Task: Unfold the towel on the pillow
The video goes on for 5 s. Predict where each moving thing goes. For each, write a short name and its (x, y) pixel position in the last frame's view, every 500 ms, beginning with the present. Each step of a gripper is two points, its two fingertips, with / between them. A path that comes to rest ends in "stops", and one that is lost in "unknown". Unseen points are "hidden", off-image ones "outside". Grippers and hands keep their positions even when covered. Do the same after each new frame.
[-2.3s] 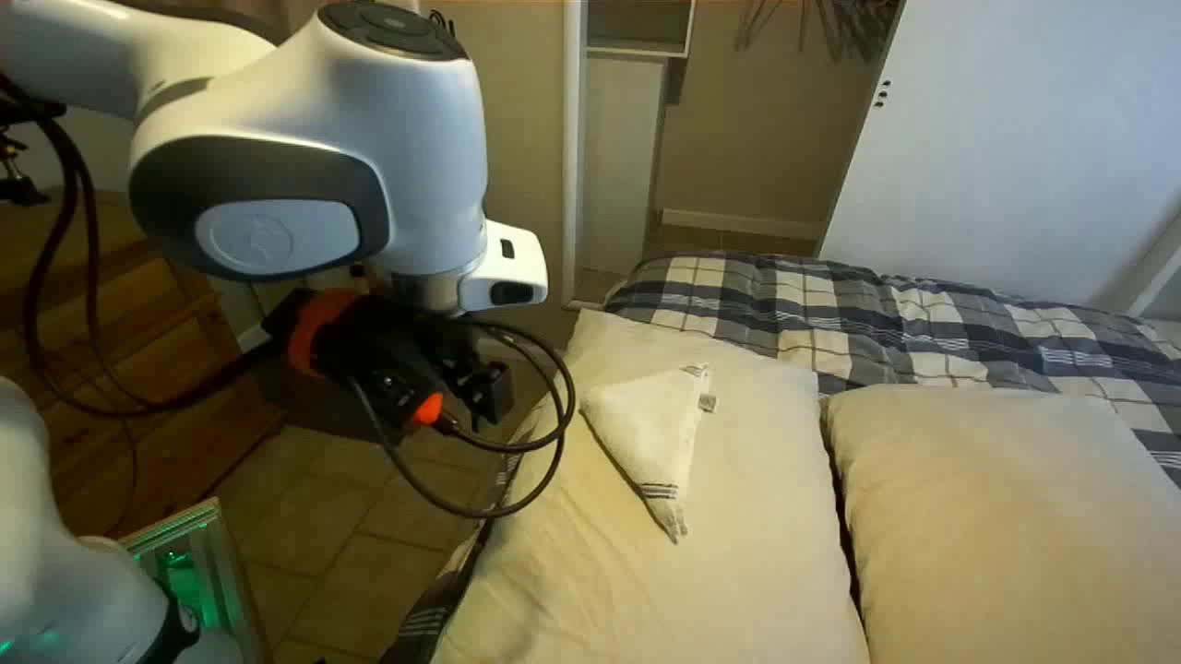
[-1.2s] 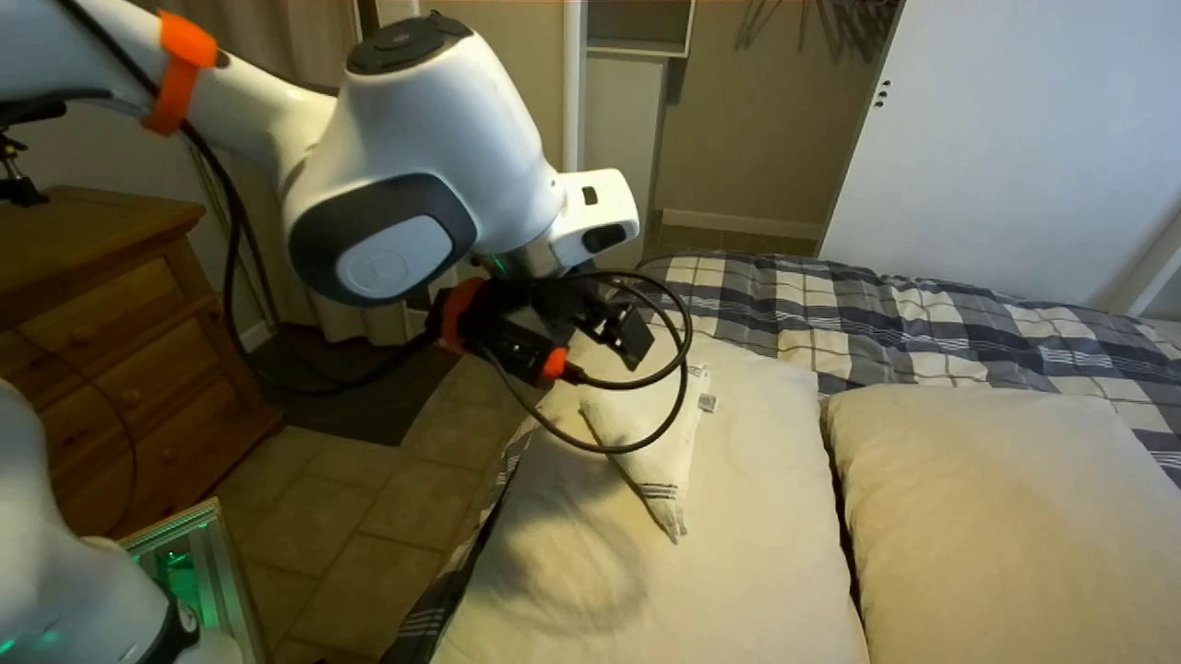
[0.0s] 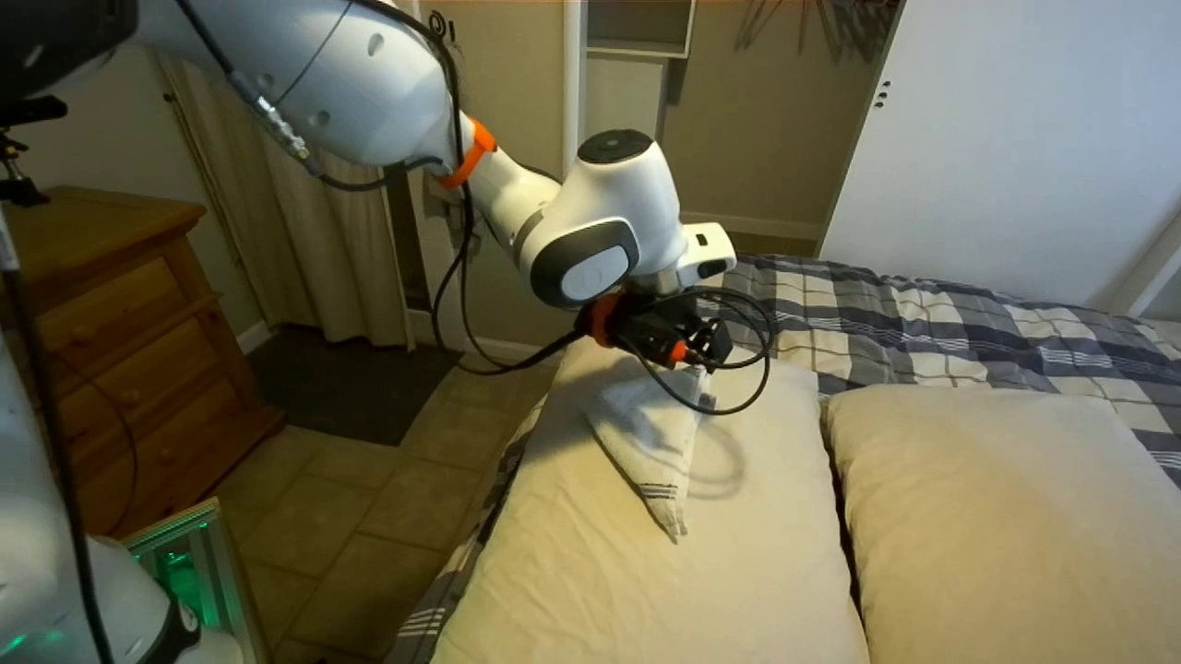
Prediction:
white towel with dark stripes: (655, 433) (655, 433) (655, 433) (647, 440) (639, 446) (629, 449) (615, 455) (600, 461) (590, 465) stops
gripper: (712, 368)/(661, 349) (701, 369)/(677, 358) (699, 372)/(699, 371) (693, 377)/(693, 377) (672, 395)/(672, 395) (600, 419)/(599, 418) (530, 435)/(530, 434) (480, 470)/(480, 469) (472, 486)/(441, 455) (577, 499)/(511, 447) (598, 506)/(531, 456)

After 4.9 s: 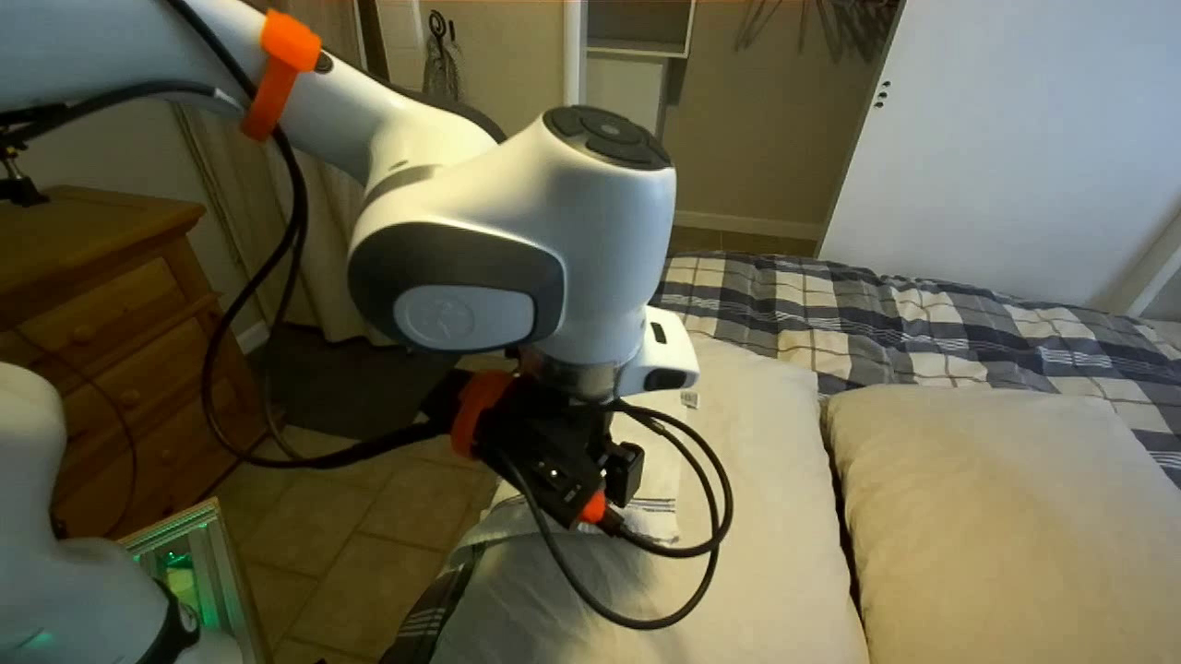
gripper: (598, 506)/(531, 456) (617, 520)/(549, 472) (664, 553)/(595, 505) (681, 558)/(629, 519) (668, 543)/(653, 531) (668, 532)/(668, 531) (691, 539)/(661, 517) (697, 556)/(646, 518) (679, 538)/(666, 529) (683, 532)/(680, 530) (657, 481)/(654, 478)

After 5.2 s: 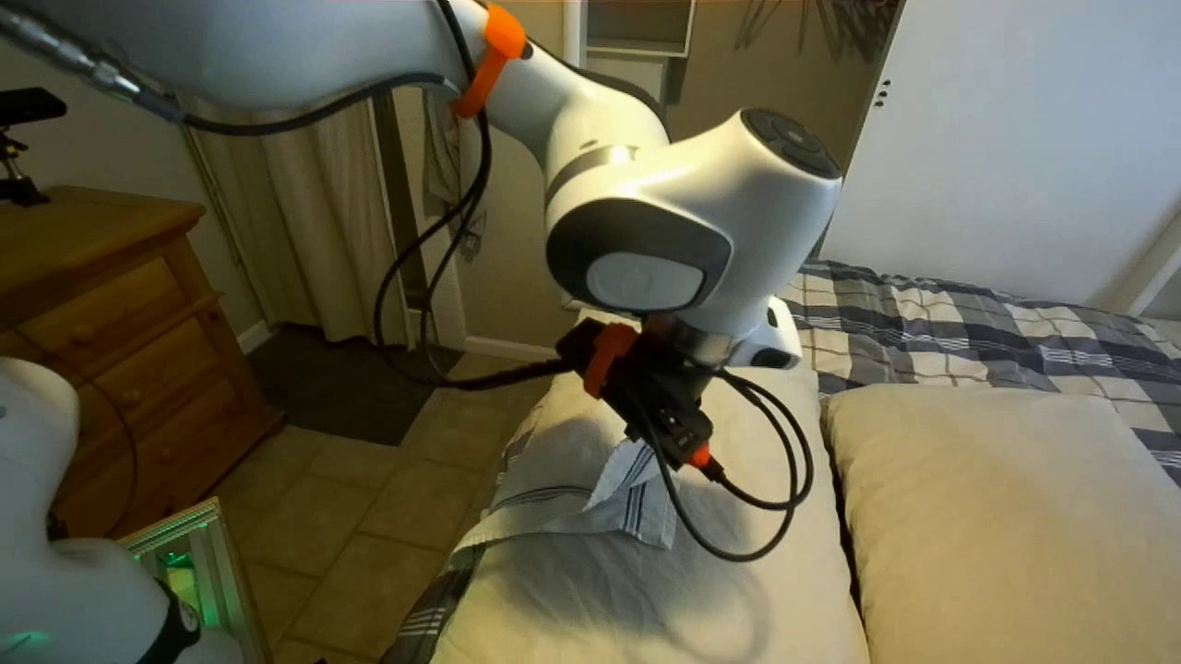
gripper: (638, 440)/(635, 438) (587, 369)/(585, 366) (553, 335)/(551, 332) (531, 324)/(524, 313) (568, 346)/(541, 306) (655, 438)/(603, 382) (667, 530)/(611, 468) (671, 568)/(616, 505) (670, 562)/(633, 520) (671, 543)/(664, 535) (706, 541)/(702, 536)

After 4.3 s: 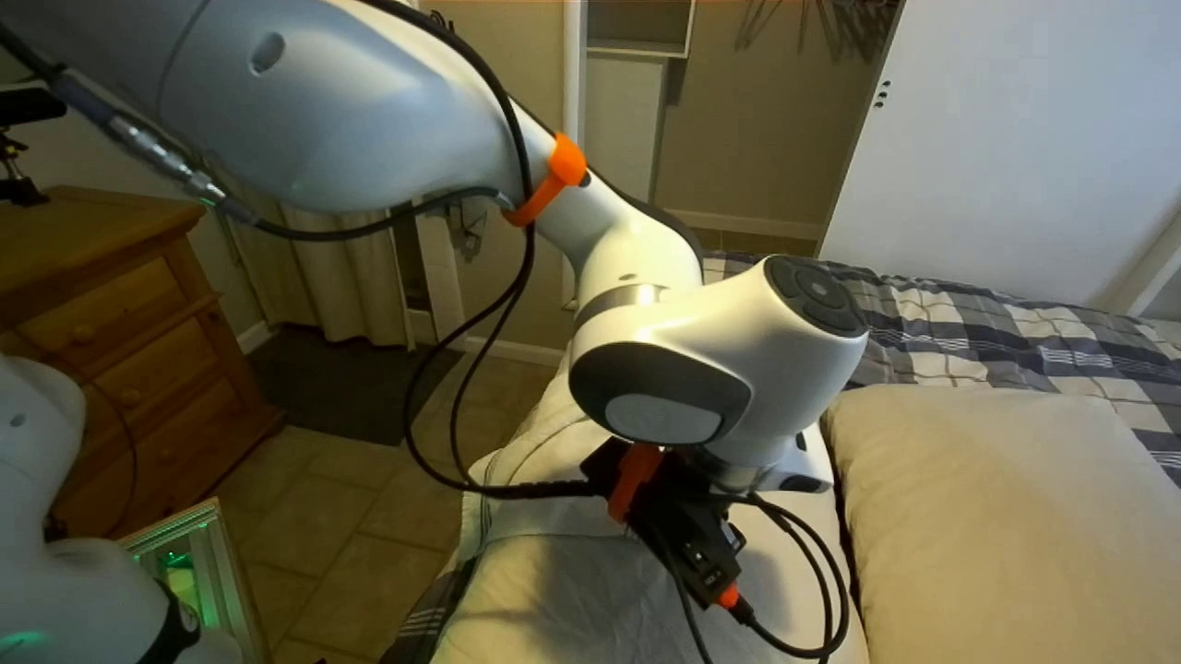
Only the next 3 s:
white towel with dark stripes: (583, 461) (596, 471) (610, 482) (629, 500) (646, 517) stops
gripper: (670, 550)/(653, 530) (687, 540)/(683, 536) (751, 556)/(747, 551) (803, 590)/(798, 584) (828, 621)/(811, 601) (784, 561)/(733, 499) (762, 427)/(695, 374)

